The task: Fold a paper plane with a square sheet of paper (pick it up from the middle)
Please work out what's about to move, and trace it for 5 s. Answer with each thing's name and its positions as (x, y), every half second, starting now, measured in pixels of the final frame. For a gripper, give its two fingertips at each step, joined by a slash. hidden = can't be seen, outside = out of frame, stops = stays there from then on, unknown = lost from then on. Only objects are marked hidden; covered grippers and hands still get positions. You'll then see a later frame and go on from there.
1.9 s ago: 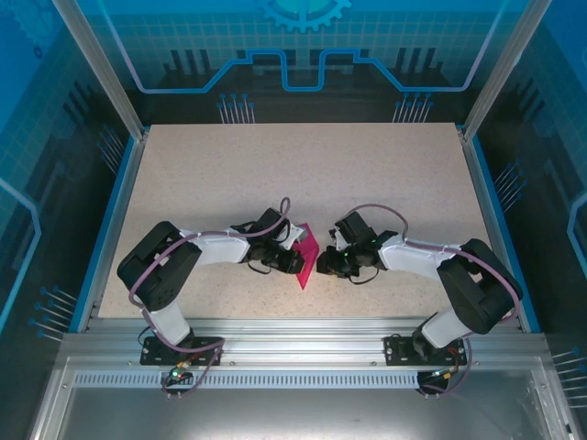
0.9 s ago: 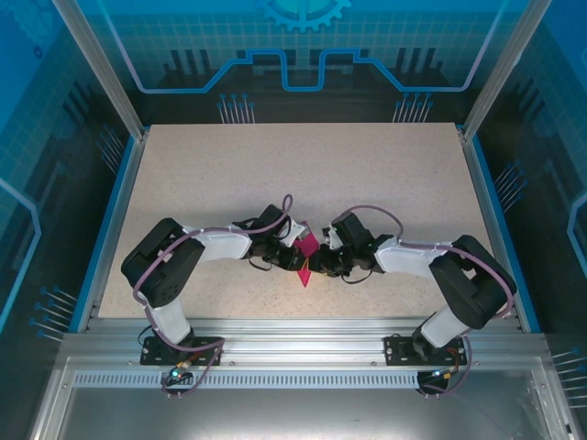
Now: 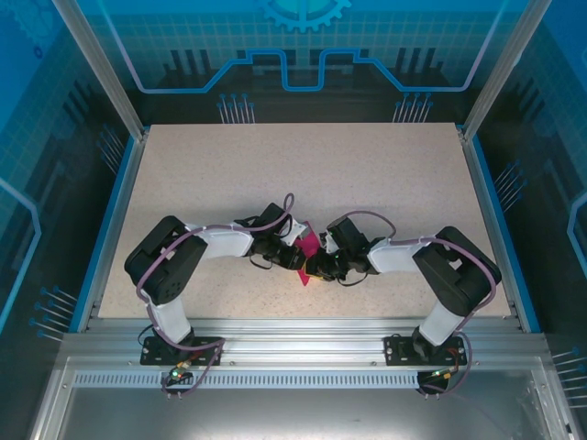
robot's right gripper: (306, 272)/(309, 274) (301, 277)/(304, 278) (305, 280)/(309, 282) (303, 282)/(306, 283) (314, 266)/(317, 268) (311, 258)/(314, 260) (312, 261)/(316, 263) (313, 251)/(316, 253) stops

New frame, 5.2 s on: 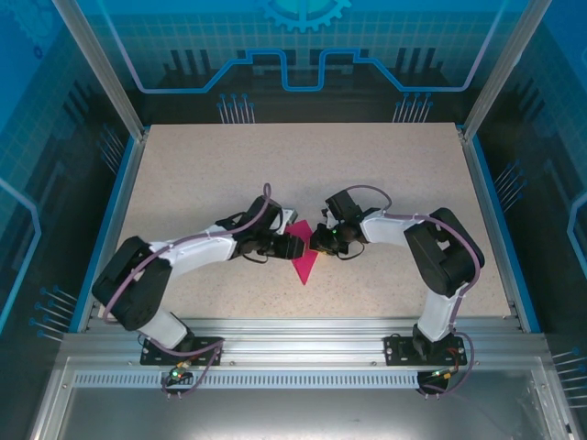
robot's left gripper: (292, 250)/(302, 251) (305, 264)/(309, 264) (296, 262)/(299, 262) (296, 262)/(298, 262) (296, 262)/(298, 262) (280, 253)/(284, 253) (291, 251)/(296, 249) (293, 256)/(296, 255) (292, 255)/(294, 254) (286, 258)/(289, 257) (296, 262)/(299, 261)
robot's right gripper: (312, 248)/(315, 250) (311, 248)/(315, 250) (311, 248)/(315, 250) (310, 240)/(314, 242) (307, 253)/(310, 254) (307, 254)/(310, 255) (307, 254)/(310, 255) (307, 254)/(310, 255) (304, 255)/(307, 255) (303, 260)/(305, 260) (302, 259)/(305, 260)

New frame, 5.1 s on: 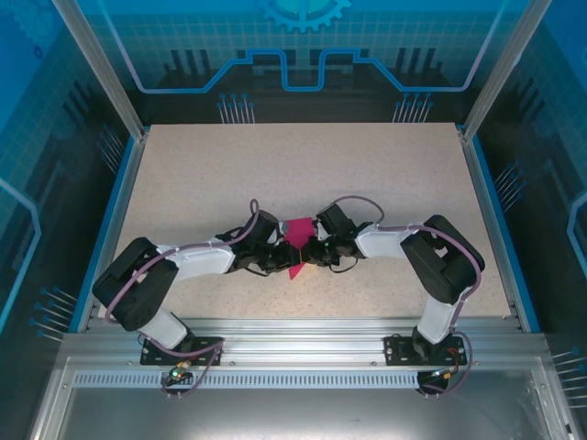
robot's left gripper: (296, 263)/(300, 262) (298, 267)/(301, 265) (293, 274)/(294, 274) (292, 275)/(293, 274) (292, 275)/(292, 275) (284, 274)/(289, 272) (290, 260)/(292, 260) (284, 262)/(286, 261) stops
robot's right gripper: (302, 260)/(305, 260) (303, 260)/(306, 261) (301, 259)/(304, 260) (304, 254)/(307, 255) (317, 241)/(320, 242) (315, 243)/(323, 246) (310, 254)/(319, 258) (306, 256)/(315, 259) (300, 250)/(309, 254) (307, 251)/(317, 255) (302, 252)/(306, 254)

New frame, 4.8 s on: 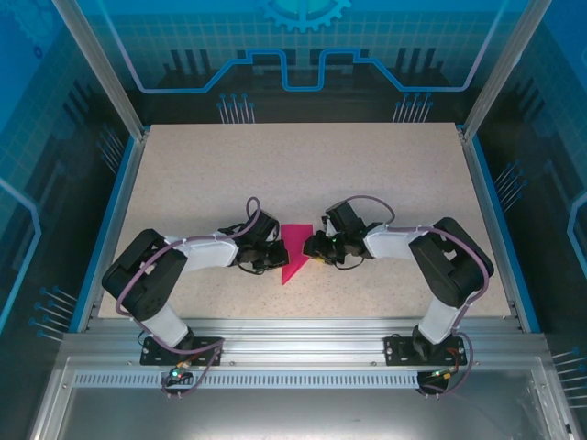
robot's left gripper: (284, 262)/(285, 262) (280, 257)/(290, 255) (282, 274)/(296, 277) (285, 267)/(299, 271) (282, 269)/(292, 272) (284, 269)/(287, 270) (278, 271)/(279, 271) (282, 269)/(283, 269) (279, 270)/(283, 270) (277, 273)/(281, 272) (279, 275)/(281, 275)
robot's right gripper: (304, 253)/(312, 256) (302, 252)/(303, 253) (300, 250)/(302, 251) (299, 250)/(301, 250) (298, 249)/(301, 250) (298, 249)/(300, 250) (300, 240)/(308, 243) (290, 251)/(294, 251) (281, 249)/(285, 250) stops

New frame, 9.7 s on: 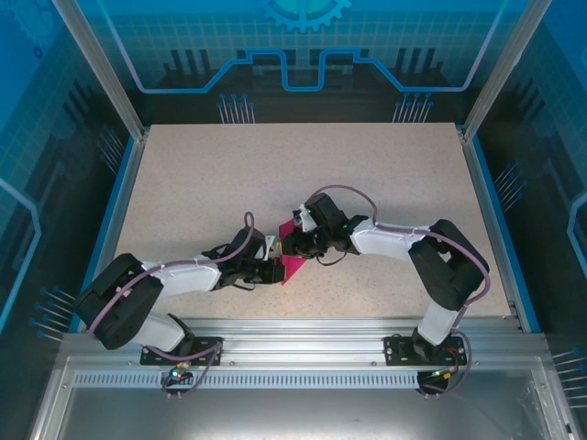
robot's left gripper: (284, 274)/(284, 274) (282, 273)/(285, 273) (281, 274)/(284, 274) (281, 276)/(283, 276) (280, 276)/(283, 276) (272, 269)/(279, 268) (268, 266)/(273, 265) (283, 263)/(287, 262) (285, 268)/(289, 266) (283, 274)/(287, 272) (283, 282)/(288, 280)

